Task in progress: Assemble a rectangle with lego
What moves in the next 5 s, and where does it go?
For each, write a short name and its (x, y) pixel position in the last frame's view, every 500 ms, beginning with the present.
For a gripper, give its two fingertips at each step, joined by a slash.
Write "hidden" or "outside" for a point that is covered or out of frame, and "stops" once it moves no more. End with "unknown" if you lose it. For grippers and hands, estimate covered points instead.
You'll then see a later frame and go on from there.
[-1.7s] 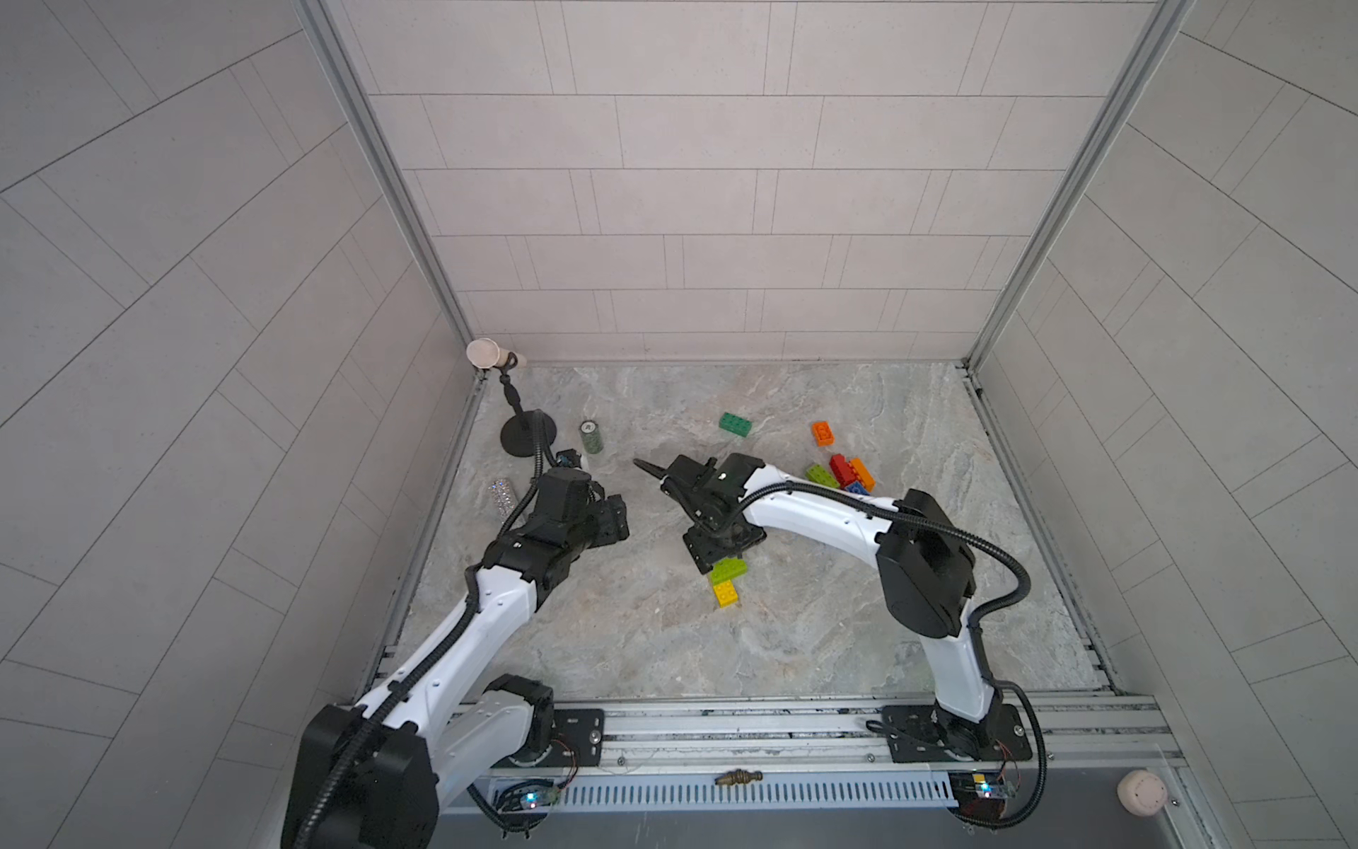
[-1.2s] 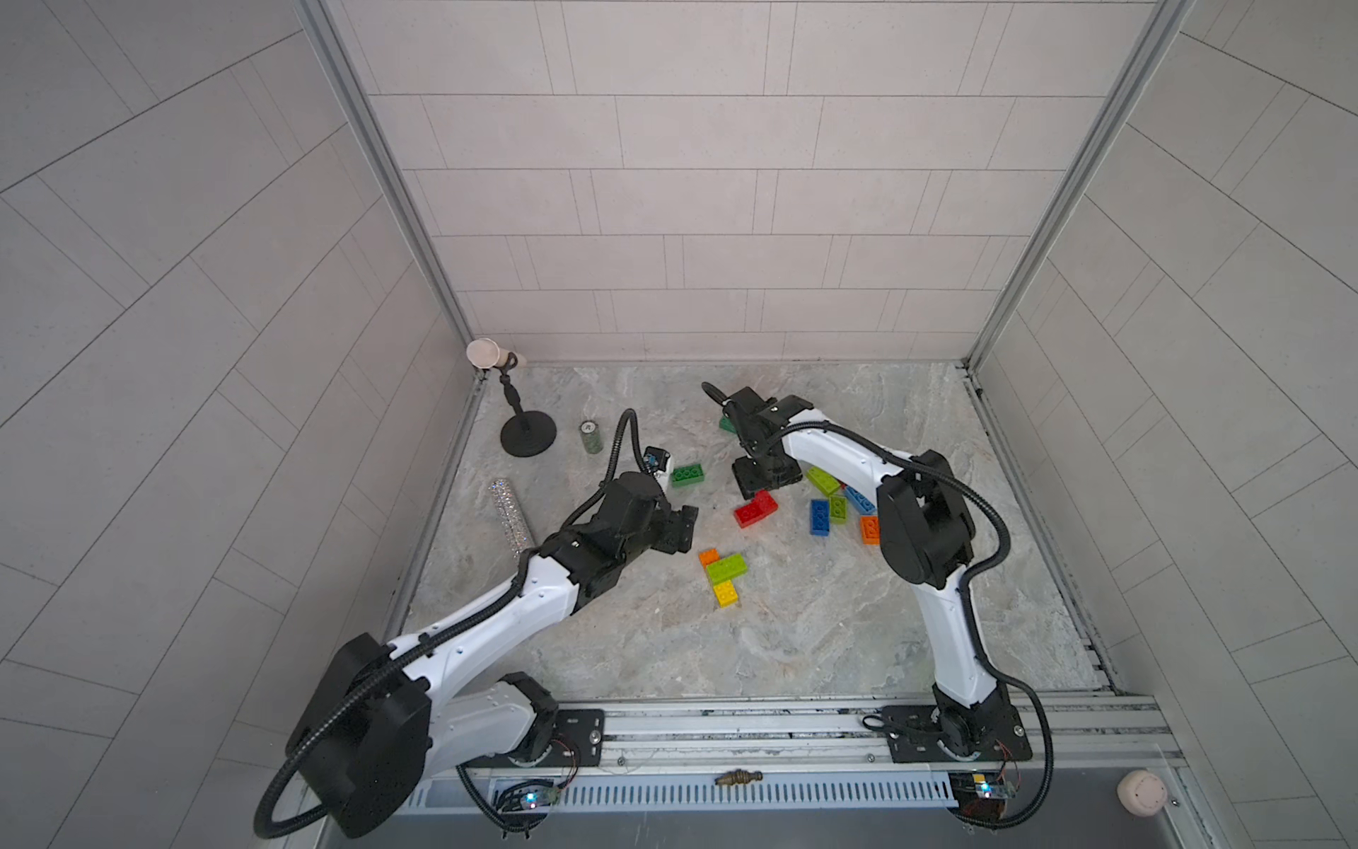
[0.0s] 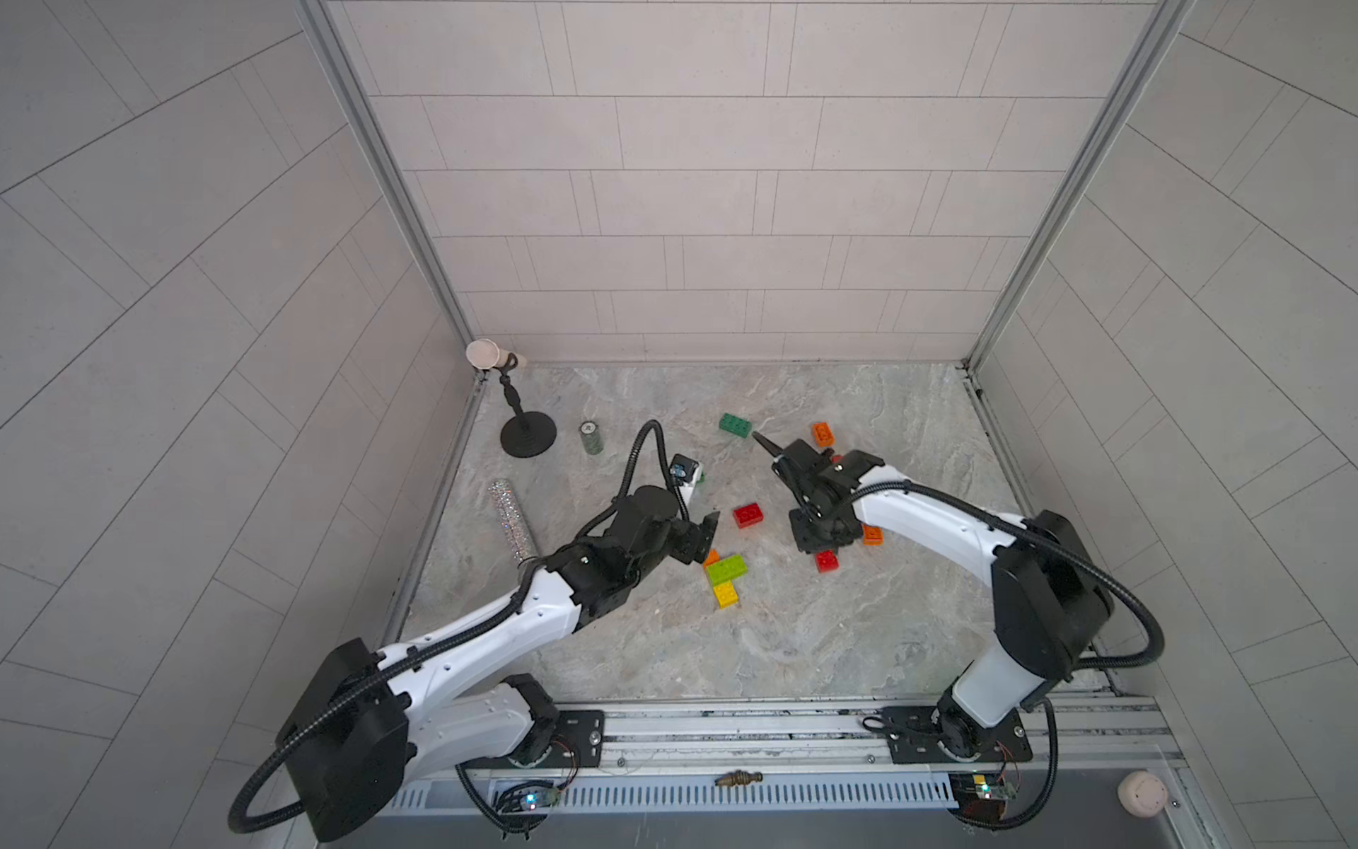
long red brick: (825, 554) (850, 596) (822, 590) (805, 585) (798, 592) (799, 592) (800, 592) (800, 592) hidden (734, 588) (734, 588)
left gripper: (702, 558)/(715, 522) (714, 565)/(729, 531) (710, 564)/(725, 529) (704, 567)/(718, 531) (698, 567)/(711, 533) (697, 568)/(710, 534) (696, 569)/(709, 535) (683, 568)/(693, 535) (663, 570)/(667, 538) stops
right gripper: (806, 548)/(847, 541) (834, 592)/(872, 596) (808, 592)/(845, 593) (791, 587)/(827, 575) (779, 601)/(819, 584) (779, 600)/(820, 583) (781, 596)/(821, 582) (770, 597)/(809, 582) (731, 597)/(767, 580) (717, 595)/(755, 578) (715, 594)/(755, 577)

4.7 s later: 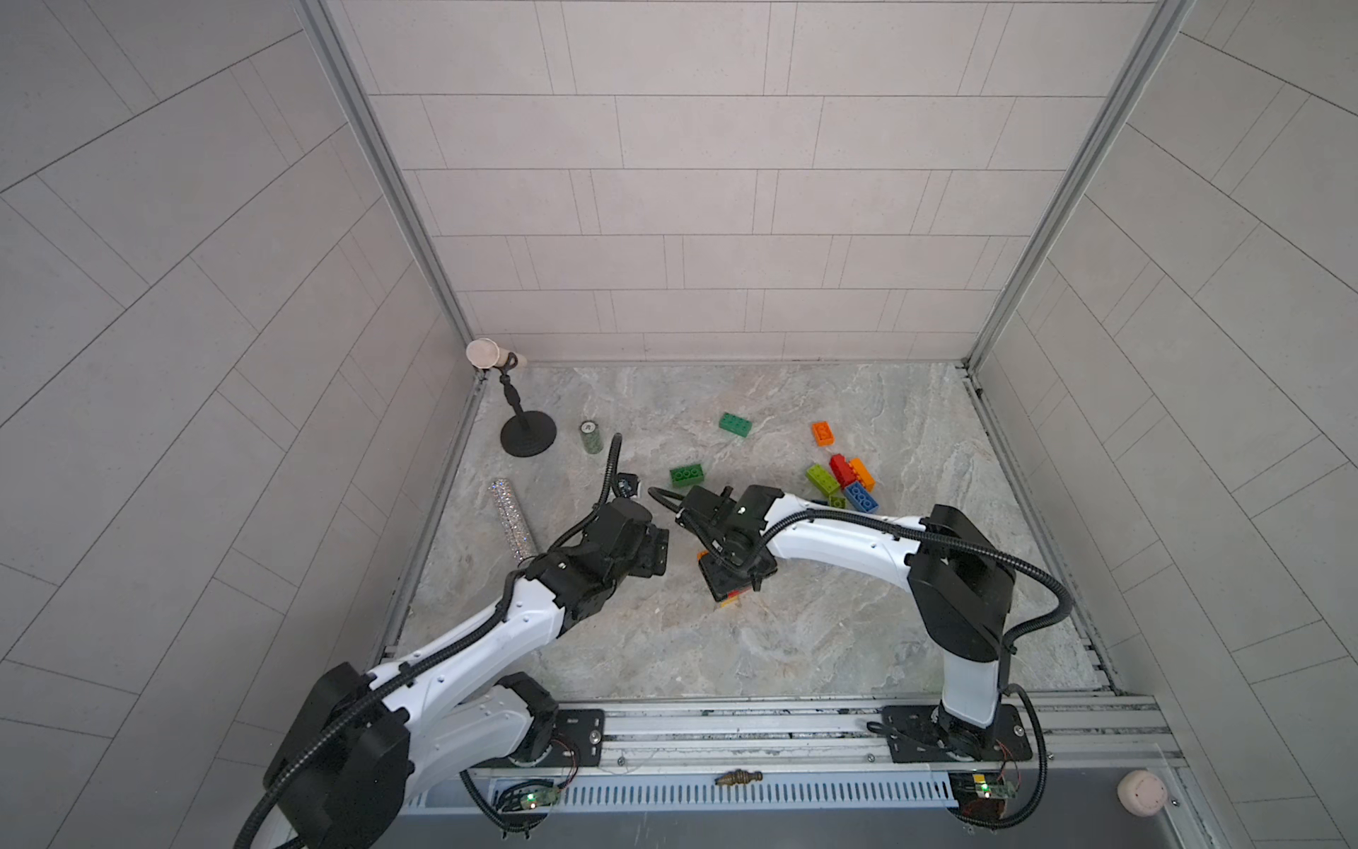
long blue brick: hidden hidden hidden hidden hidden hidden (819, 516) (815, 507) (804, 484) (766, 501) (749, 492)
left gripper: (660, 571)/(664, 539) (660, 571)/(664, 539) (660, 571)/(664, 539) (658, 570)/(662, 537) (656, 569)/(661, 536) (687, 573)/(698, 540) (719, 570)/(735, 538) (716, 550)/(731, 516) (708, 529)/(723, 491) (710, 467)/(724, 433) (733, 493)/(742, 471)
right gripper: (715, 594)/(755, 577) (715, 594)/(755, 577) (715, 594)/(755, 577) (714, 593)/(758, 574) (713, 593)/(761, 570) (764, 559)/(807, 548) (811, 526)/(848, 526) (805, 517)/(833, 512) (801, 498)/(814, 480) (771, 520)/(771, 491) (755, 513)/(753, 484)

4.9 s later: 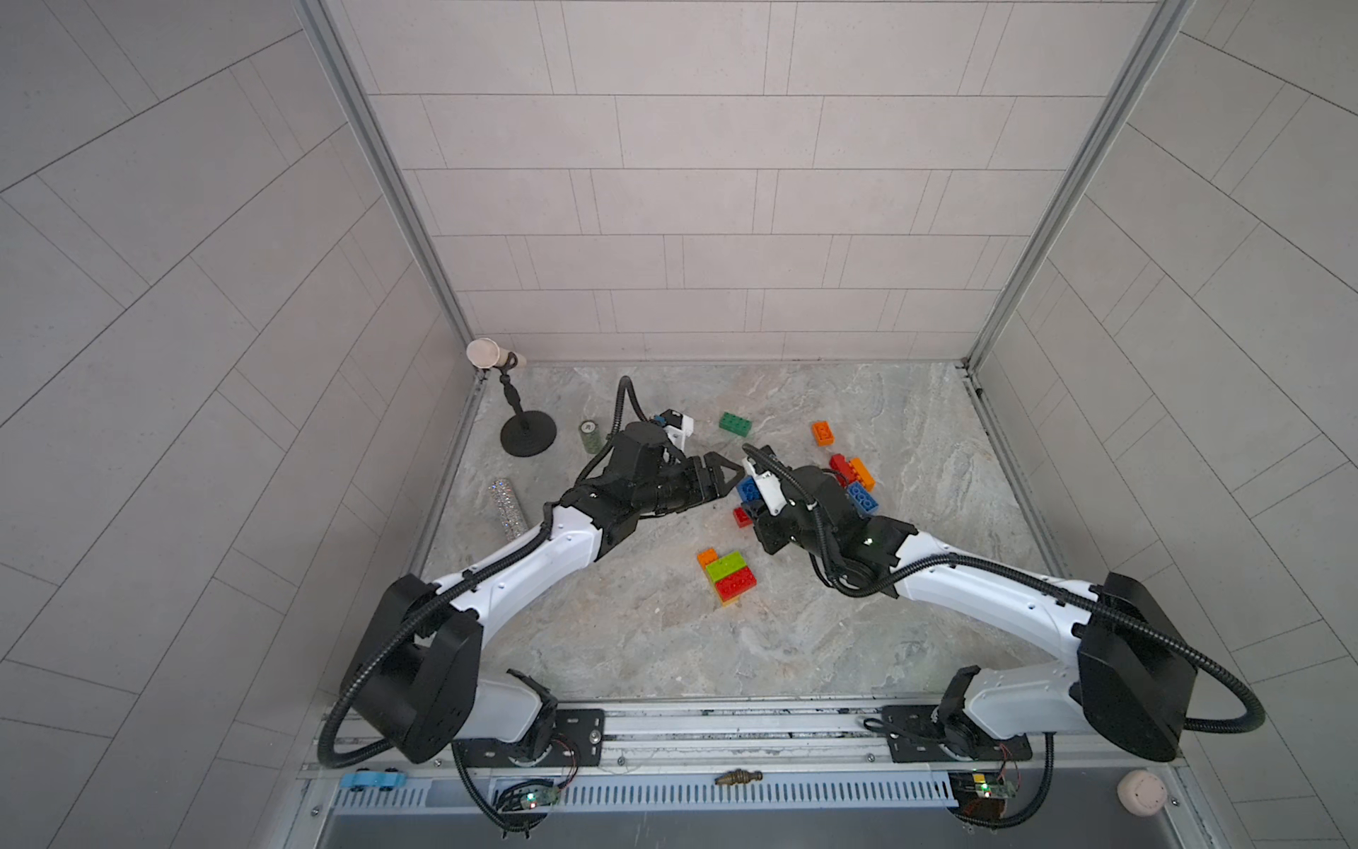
long blue brick: (751, 492) (738, 490) (764, 497) hidden hidden hidden (838, 565) (837, 562) (837, 559) (849, 553) (836, 566)
left gripper: (732, 490)/(743, 469) (736, 503)/(741, 480) (758, 529)/(768, 502) (785, 567)/(804, 541) (855, 601)/(870, 573) (859, 605)/(874, 573) (738, 567)/(755, 535) (737, 568)/(754, 535) (732, 568)/(749, 534) (702, 562)/(718, 524) (683, 560)/(698, 522)
right gripper: (757, 514)/(755, 484) (747, 512)/(745, 482) (828, 497)/(832, 468) (908, 490)/(923, 461) (895, 499)/(910, 471) (885, 505)/(895, 480) (823, 558)/(862, 556) (820, 557)/(859, 553) (818, 556)/(857, 548) (824, 562)/(858, 547) (800, 586)/(830, 563)

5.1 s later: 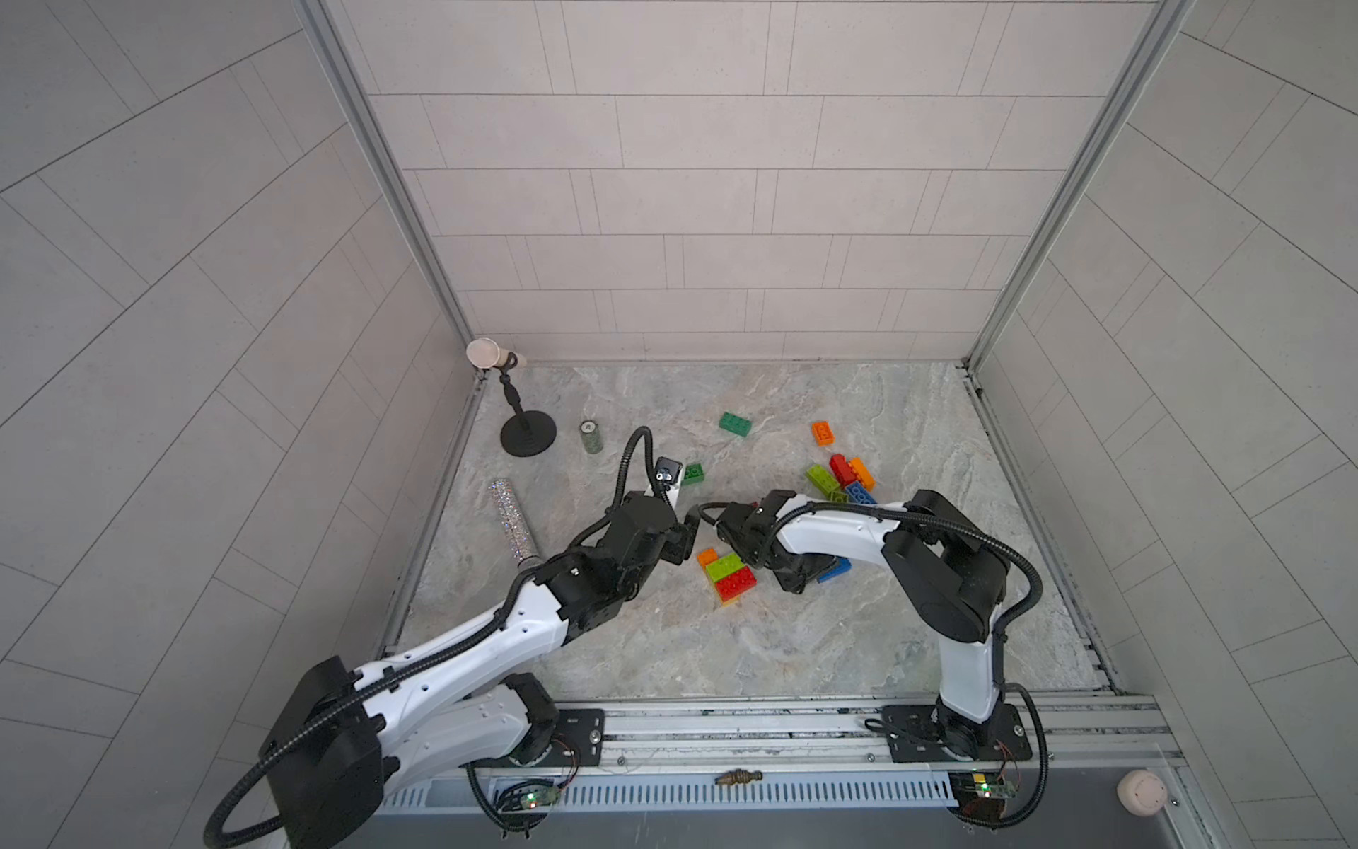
long blue brick: (832, 569) (830, 569) (825, 571) (823, 573) (823, 573) (819, 570) (800, 552) (731, 540) (716, 544) stops
left gripper: (681, 560)/(696, 522) (692, 567)/(707, 529) (696, 567)/(711, 531) (696, 569)/(711, 533) (696, 569)/(710, 533) (686, 566)/(700, 530) (647, 552)/(654, 516) stops
right gripper: (794, 590)/(823, 567) (823, 552)/(872, 543) (804, 569)/(851, 558) (802, 571)/(845, 559) (802, 573)/(845, 560) (798, 570)/(840, 557) (779, 556)/(819, 541) (712, 544)/(752, 530) (696, 548)/(736, 531) stops

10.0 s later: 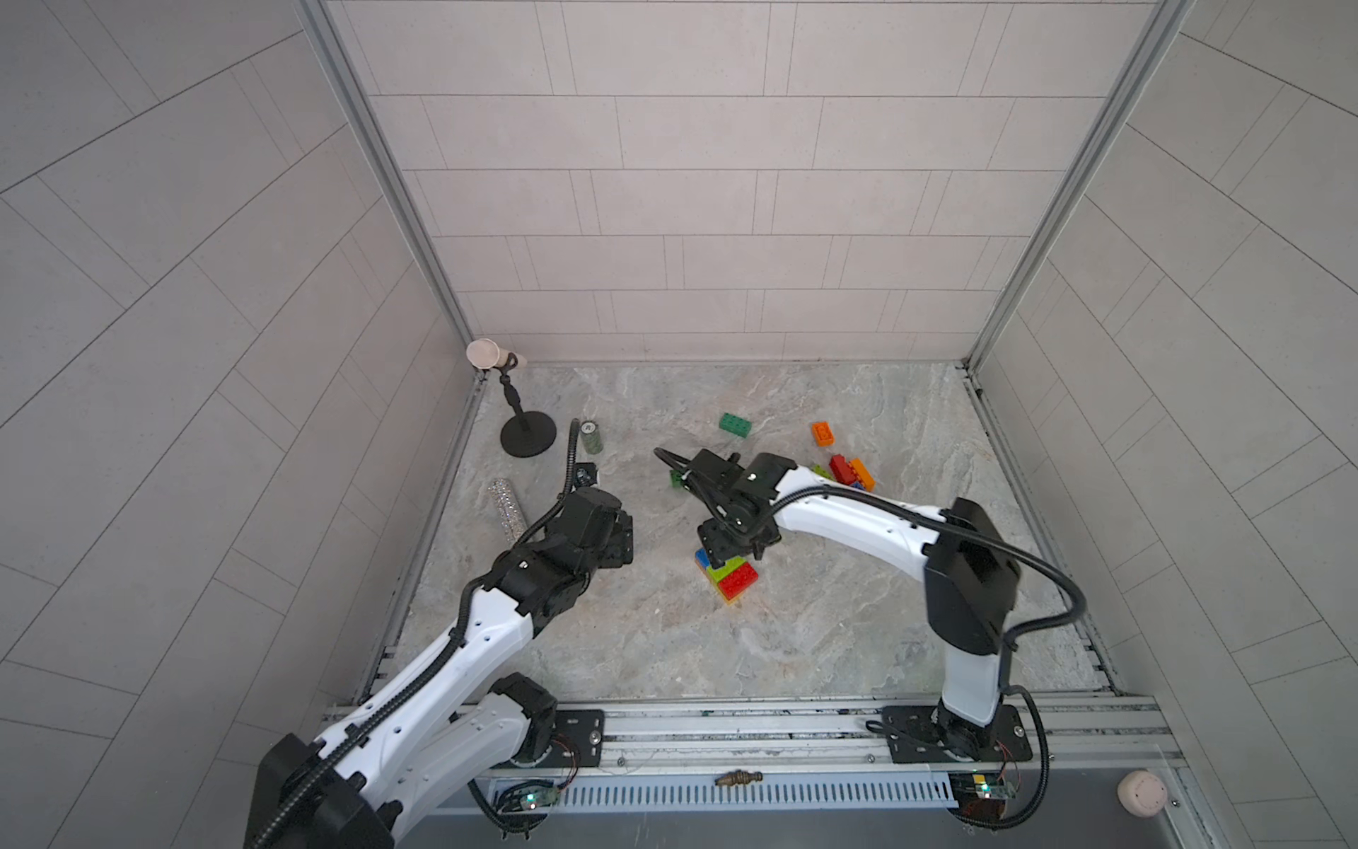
long red brick: (738, 579) (736, 579) (696, 562) (692, 559) (688, 555) (685, 552) hidden hidden hidden hidden hidden
long blue brick: (715, 550) (713, 548) (666, 545) (659, 548) (653, 550) (647, 552) (647, 552) (642, 546) (628, 517) hidden (630, 490)
long lime green brick: (726, 565) (724, 565) (681, 554) (676, 553) (670, 552) (666, 552) hidden hidden hidden hidden hidden
yellow brick: (728, 588) (728, 588) (687, 569) (684, 567) (680, 564) (677, 562) hidden hidden hidden hidden hidden
orange brick: hidden hidden (664, 556) (660, 559) (655, 562) (651, 565) (651, 565) (649, 565) hidden hidden (626, 503)
left gripper: (626, 562)/(628, 524) (639, 560)/(641, 524) (637, 560)/(639, 524) (635, 560)/(634, 524) (634, 559)/(630, 524) (627, 556)/(620, 522) (602, 543)/(593, 511) stops
right gripper: (713, 562)/(760, 548) (734, 584)/(755, 594) (687, 543)/(717, 554) (686, 542)/(706, 559) (684, 540)/(694, 565) (681, 548)/(682, 569) (668, 595)/(662, 567) (658, 584)/(650, 551) (637, 554)/(631, 524) (618, 539)/(614, 510) (632, 541)/(626, 511)

